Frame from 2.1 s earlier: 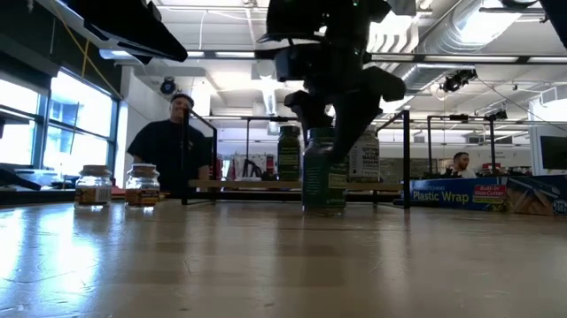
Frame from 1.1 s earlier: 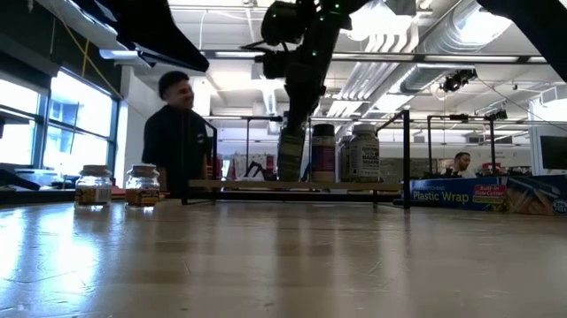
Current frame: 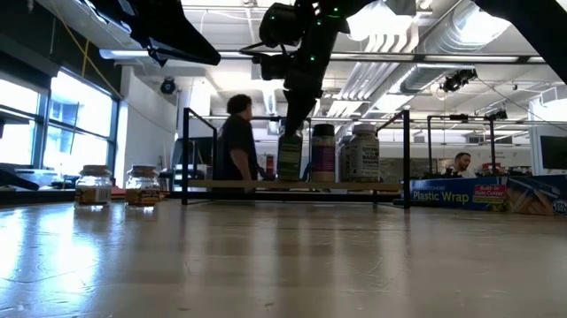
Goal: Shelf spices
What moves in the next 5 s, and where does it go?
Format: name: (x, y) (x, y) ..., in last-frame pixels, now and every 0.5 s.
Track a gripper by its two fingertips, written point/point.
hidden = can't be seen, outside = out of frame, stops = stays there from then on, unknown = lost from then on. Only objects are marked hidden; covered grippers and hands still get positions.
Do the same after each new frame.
robot's left gripper: (220, 60)/(220, 59) (220, 59)/(220, 58) (220, 59)/(220, 58) (219, 59)/(219, 58) (219, 58)/(219, 57) (219, 58)/(219, 57) (219, 58)/(219, 57) (219, 58)/(219, 56) (209, 65)/(209, 64) (66, 136)/(64, 134) (92, 182)/(87, 184)
robot's right gripper: (287, 136)/(288, 136) (287, 136)/(288, 134) (288, 137)/(288, 134) (288, 136)/(286, 134) (287, 136)/(287, 135) (287, 137)/(287, 134) (287, 135)/(285, 129) (288, 128)/(285, 118) (306, 93)/(303, 95) (313, 106)/(315, 107) (340, 147)/(338, 138)

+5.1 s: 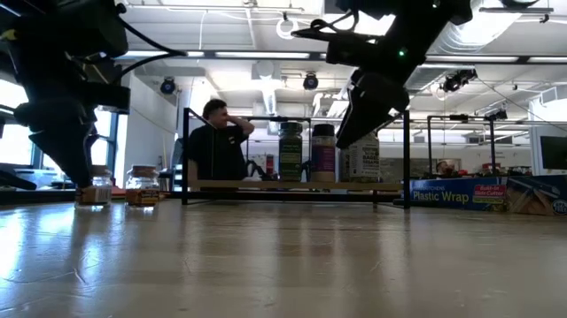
small corked glass jar: (93, 187) (102, 187) (175, 89) (247, 132) (250, 166) stops
small corked glass jar: (142, 186) (142, 186) (142, 186) (142, 186) (142, 186) (142, 186) (142, 186) (142, 186) (142, 186) (159, 174) (234, 136)
robot's left gripper: (92, 183)/(86, 186) (113, 182)/(114, 183) (162, 78)/(165, 69) (249, 126)/(255, 126) (247, 161)/(256, 162) (248, 154)/(257, 156) (246, 79)/(248, 75) (129, 142)/(126, 137) (155, 184)/(151, 189) (160, 185)/(156, 187) (234, 146)/(240, 143)
robot's right gripper: (338, 147)/(337, 138) (336, 146)/(337, 135) (359, 124)/(359, 111) (381, 133)/(383, 119) (380, 107)/(386, 97) (378, 101)/(385, 91) (366, 99)/(374, 89) (357, 97)/(362, 85) (348, 93)/(356, 82) stops

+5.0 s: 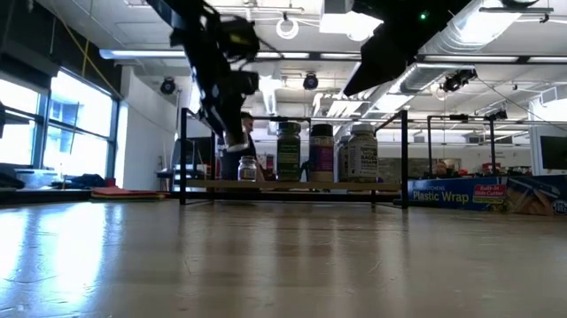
small corked glass jar: (234, 136) (242, 166) stops
small corked glass jar: hidden hidden hidden hidden hidden hidden hidden (288, 96) (266, 118) (238, 145) (234, 162)
robot's left gripper: (234, 146)/(240, 143) (239, 164)/(247, 165) (241, 142)/(249, 144) (252, 85)/(260, 80) (248, 95)/(255, 92) (246, 95)/(253, 95) (251, 89)/(259, 90) (200, 92)/(209, 104) (159, 39)/(174, 41) (149, 29)/(165, 25) (155, 33)/(171, 31)
robot's right gripper: (345, 94)/(353, 83) (344, 93)/(352, 83) (344, 93)/(352, 83) (416, 46)/(387, 60) outside outside outside (321, 110)/(315, 115) (228, 108)/(229, 109) (228, 151)/(232, 151) (230, 152)/(237, 151)

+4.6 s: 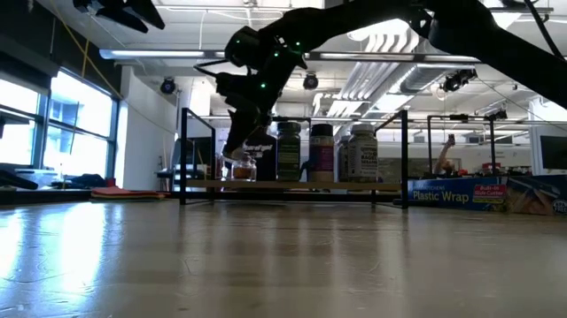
small corked glass jar: (235, 148) (234, 164) (238, 166) stops
small corked glass jar: hidden hidden hidden hidden hidden hidden hidden hidden (451, 195) (323, 192) (206, 189)
robot's left gripper: (150, 30)/(166, 27) (155, 33)/(170, 31) (156, 34)/(171, 32) (160, 43)/(173, 41) (155, 54)/(164, 49) (163, 47)/(168, 36) (163, 48)/(164, 34) (162, 48)/(163, 32) (160, 41)/(159, 22) (159, 40)/(157, 21) (144, 107)/(138, 91)
robot's right gripper: (228, 151)/(232, 151) (231, 152)/(237, 151) (231, 137)/(236, 136) (303, 80)/(299, 85) outside outside outside outside (504, 209)/(488, 212) (232, 167)/(255, 171) (369, 140)/(371, 119)

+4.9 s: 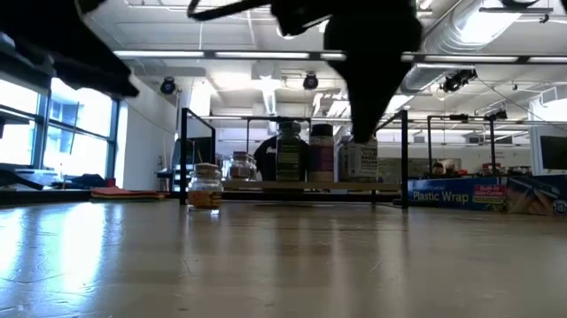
small corked glass jar: (205, 189) (214, 189) (223, 190) (235, 167) (233, 154) (188, 183) (163, 195) (175, 195) (183, 194) (186, 194) (188, 194)
robot's left gripper: (140, 90)/(131, 72) (195, 159)/(200, 160) (228, 179)/(239, 183) (249, 154)/(256, 157) (244, 142)/(253, 140) (244, 137)/(253, 137) (179, 152)/(155, 166) (177, 183)/(143, 199) (204, 168)/(178, 189) (164, 170)/(157, 183) (181, 189)/(178, 200)
robot's right gripper: (355, 140)/(355, 122) (410, 125)/(424, 103) (399, 119)/(417, 98) (400, 117)/(419, 97) (393, 113)/(413, 93) (392, 112)/(413, 93) (381, 110)/(404, 91) (369, 109)/(393, 91) (382, 98)/(404, 83) (374, 94)/(399, 81) (373, 93)/(398, 80)

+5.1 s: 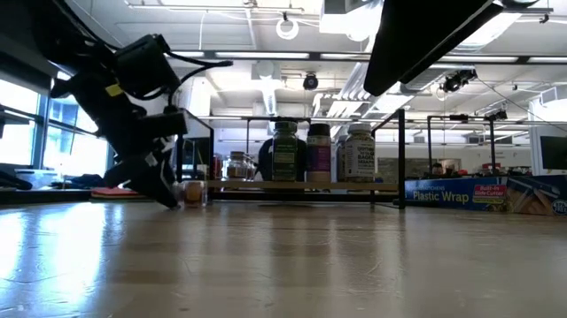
small corked glass jar: (189, 194) (192, 194) (237, 195) (276, 196) (315, 197) (357, 198) (390, 200) (377, 201) (354, 201) (337, 201) (334, 201)
robot's left gripper: (179, 195)/(174, 206) (178, 197)/(176, 203) (196, 180)/(194, 183) (204, 175)/(200, 178) (271, 202)/(270, 206) (336, 197)/(331, 204) (299, 205)/(292, 215) (280, 194)/(269, 205) (298, 185)/(294, 192) (298, 172)/(294, 181) (302, 198)/(300, 206)
robot's right gripper: (372, 93)/(398, 81) (372, 93)/(398, 81) (374, 93)/(400, 81) (395, 112)/(421, 94) (402, 209)/(435, 201) (404, 243)/(421, 221) (414, 241)/(418, 214) (390, 213)/(395, 190) (368, 238)/(375, 225) (357, 221)/(372, 216) (339, 215)/(350, 212)

